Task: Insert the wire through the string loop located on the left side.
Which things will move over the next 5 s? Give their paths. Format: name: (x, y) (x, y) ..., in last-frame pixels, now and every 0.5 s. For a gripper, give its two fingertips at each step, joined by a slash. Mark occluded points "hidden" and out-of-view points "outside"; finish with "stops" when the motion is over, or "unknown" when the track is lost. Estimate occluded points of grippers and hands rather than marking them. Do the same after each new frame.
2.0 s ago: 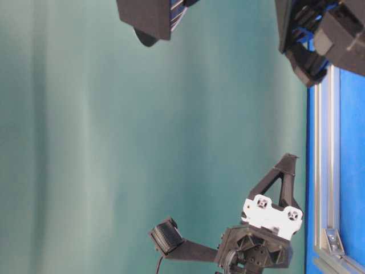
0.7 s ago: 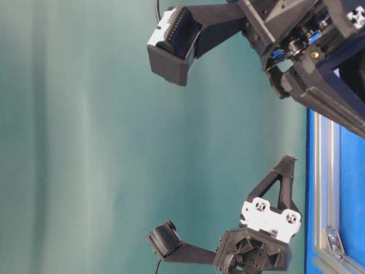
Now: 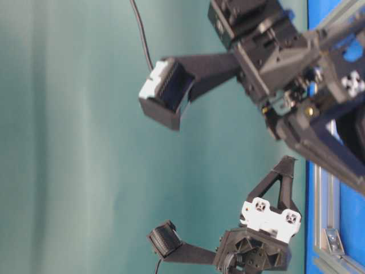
left gripper: (293, 158)/(291, 158) (293, 160)/(291, 159) (293, 163)/(292, 162) (294, 163)/(292, 163) (294, 163)/(292, 163) (294, 163)/(292, 163) (294, 163)/(292, 163) (291, 164)/(289, 163) (290, 184)/(289, 183) (293, 216)/(291, 215) outside

